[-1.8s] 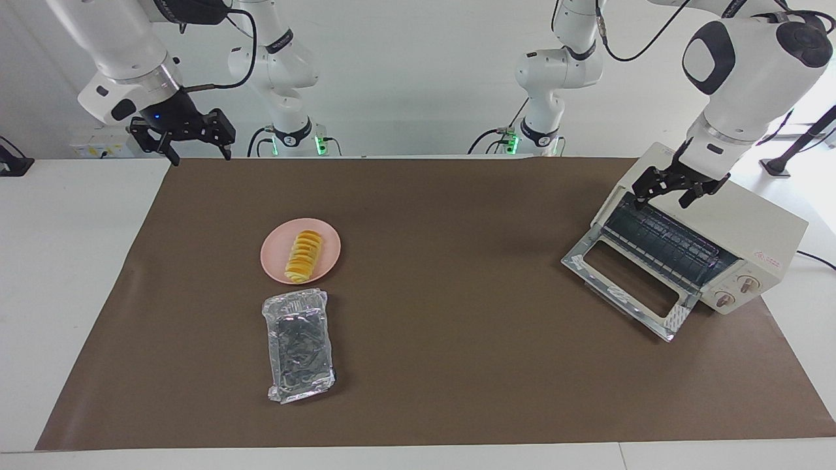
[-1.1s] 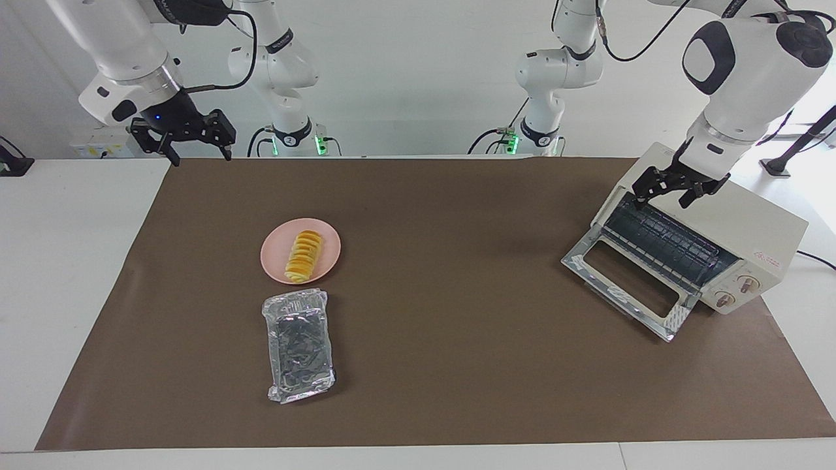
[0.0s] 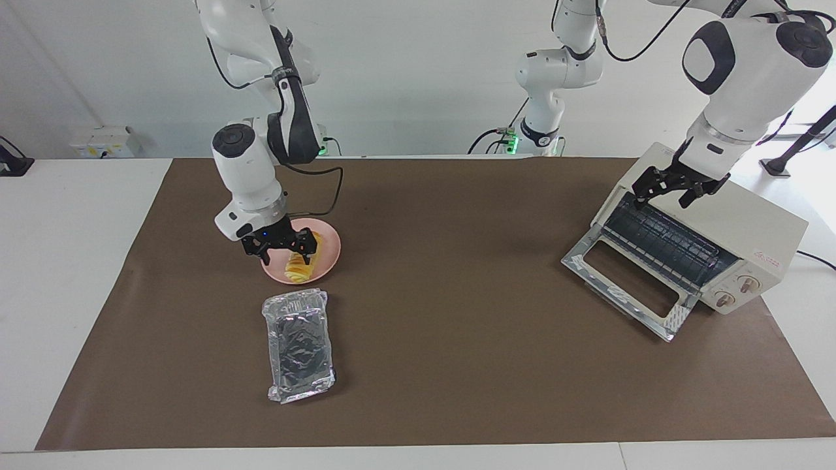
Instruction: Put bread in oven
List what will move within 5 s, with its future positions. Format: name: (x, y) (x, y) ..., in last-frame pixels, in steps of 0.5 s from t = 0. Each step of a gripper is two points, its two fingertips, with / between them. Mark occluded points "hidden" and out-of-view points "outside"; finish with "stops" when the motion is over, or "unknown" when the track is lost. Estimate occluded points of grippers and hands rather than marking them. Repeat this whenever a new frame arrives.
yellow ridged bread: (303, 256) (303, 256) (303, 256) (304, 258) (297, 256) (279, 273) (280, 324) (307, 339) (310, 341) (302, 341) (302, 338)
robot's right gripper: (269, 263)/(306, 263) (285, 262)/(321, 260) (290, 261)/(321, 260) (301, 263)/(307, 263) (296, 257)/(300, 257) (265, 273)/(270, 272) (275, 324)/(280, 322) (299, 337)/(303, 335) (305, 339)/(310, 336) (285, 337)/(317, 317) (241, 342)/(282, 322)

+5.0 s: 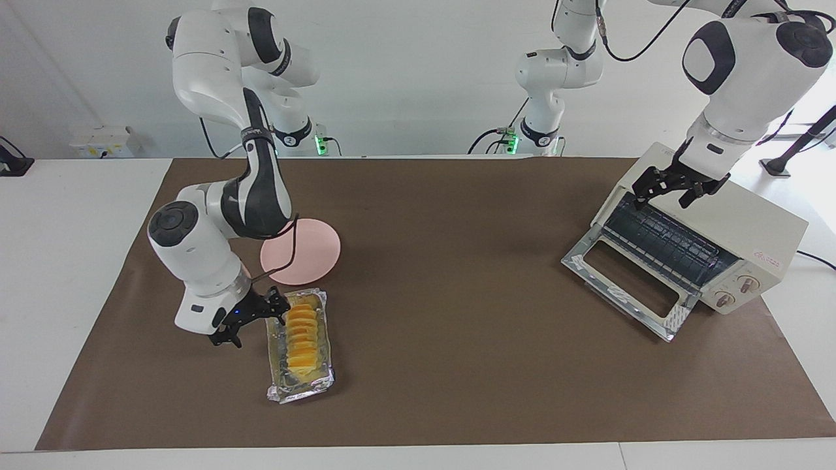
yellow ridged bread: (302, 338) (302, 338) (302, 338) (302, 337) (307, 329) (339, 315) (427, 295) (471, 279) stops
aluminium foil tray: (299, 345) (299, 345) (299, 345) (299, 344) (305, 336) (337, 320) (426, 300) (472, 282) stops
robot's right gripper: (240, 343)/(280, 323) (238, 355)/(278, 337) (249, 357)/(284, 342) (267, 352)/(272, 350) (274, 344)/(274, 344) (306, 324)/(307, 324) (397, 298)/(398, 297) (446, 281)/(446, 281) (440, 284)/(445, 283) (421, 282)/(454, 280) (358, 279)/(397, 281)

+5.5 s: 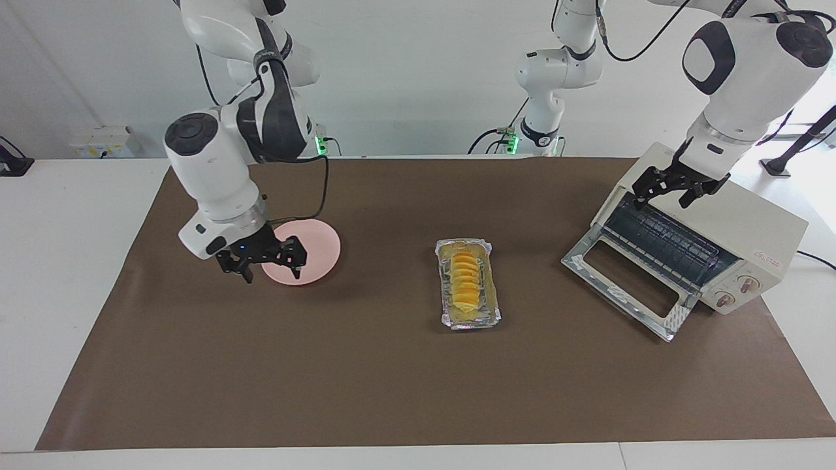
robot's left gripper: (641, 207)/(683, 204) (641, 207)/(683, 204) (641, 207)/(683, 204) (641, 207)/(683, 204) (593, 208)/(638, 209) (494, 226)/(536, 226) (427, 254)/(465, 253) (417, 277)/(453, 275) (420, 279)/(451, 278) (423, 277)/(444, 276) (433, 275)/(433, 275)
robot's right gripper: (252, 280)/(295, 276) (187, 252)/(234, 244) (171, 190)/(219, 183) (151, 168)/(199, 163) stops

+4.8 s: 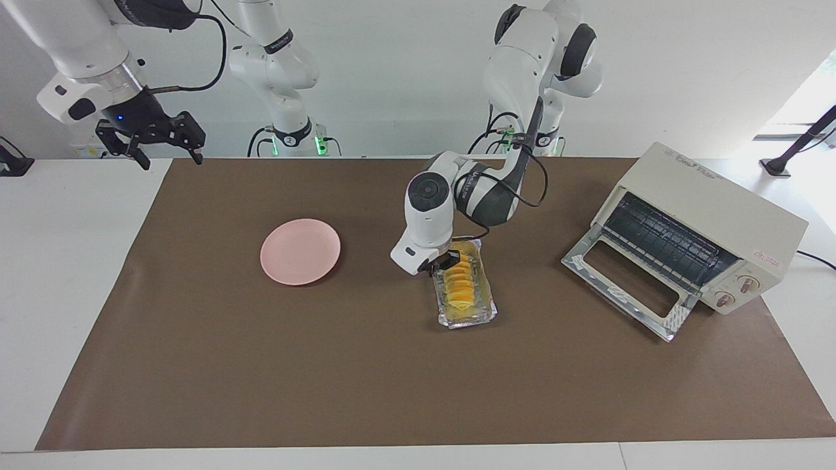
yellow ridged bread: (458, 281) (476, 284) (533, 287) (599, 282) (626, 273) (627, 257) (632, 248) (648, 243) (656, 241) stops
aluminium foil tray: (461, 283) (479, 286) (540, 288) (612, 285) (640, 276) (640, 261) (644, 252) (657, 246) (665, 245) stops
robot's left gripper: (429, 275)/(434, 275) (446, 280)/(447, 280) (503, 284)/(504, 284) (588, 292)/(589, 292) (609, 287)/(609, 287) (609, 270)/(609, 269) (612, 258)/(612, 258) (628, 252)/(628, 251) (642, 249)/(642, 248) (647, 247)/(648, 247) (645, 254)/(658, 240)

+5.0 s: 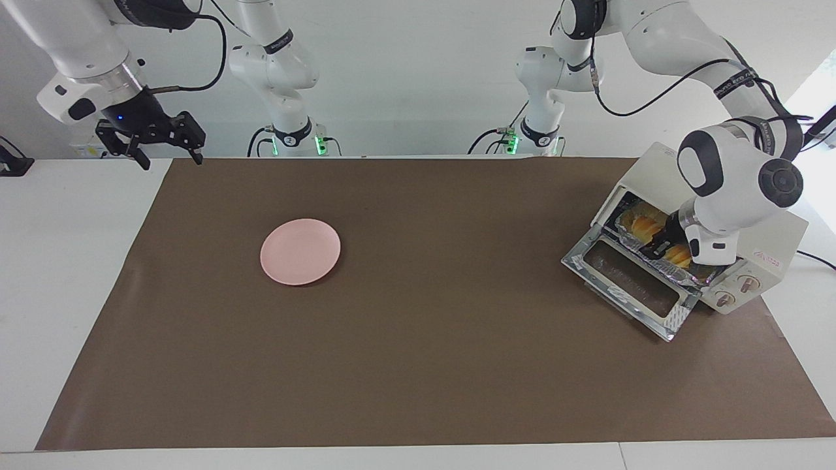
robot's left gripper: (645, 253)/(657, 240) (639, 263)/(664, 240) (627, 268)/(655, 247) (655, 264)/(688, 245) (702, 225)/(739, 215) (732, 177)/(770, 165) (706, 172)/(746, 167) (673, 181)/(715, 179) (644, 181)/(687, 182) (627, 180)/(670, 182) (625, 176)/(669, 177)

